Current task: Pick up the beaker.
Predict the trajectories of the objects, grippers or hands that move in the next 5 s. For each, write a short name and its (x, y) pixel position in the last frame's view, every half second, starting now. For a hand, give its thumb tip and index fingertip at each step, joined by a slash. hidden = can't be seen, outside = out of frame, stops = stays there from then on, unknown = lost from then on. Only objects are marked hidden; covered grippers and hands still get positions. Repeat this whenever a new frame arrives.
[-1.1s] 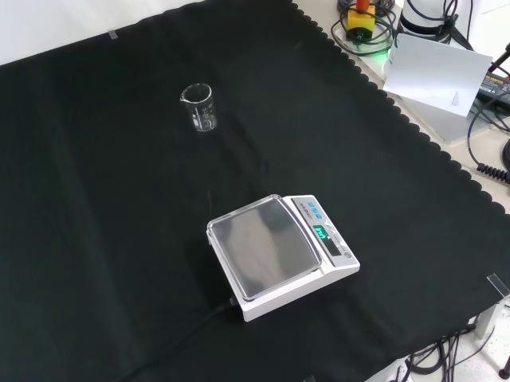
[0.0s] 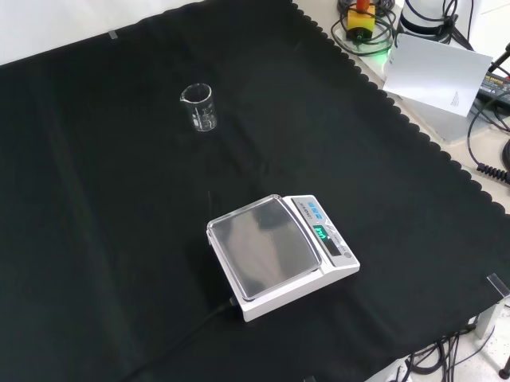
white five-fingered robot hand: outside (260, 7)/(186, 0) (248, 34)/(173, 16) (237, 61)/(164, 37) (232, 77)/(162, 54) (226, 98)/(162, 79) (221, 109)/(162, 93) (216, 114)/(161, 101) (212, 118)/(163, 106) (211, 123)/(168, 109) (209, 124)/(172, 108)

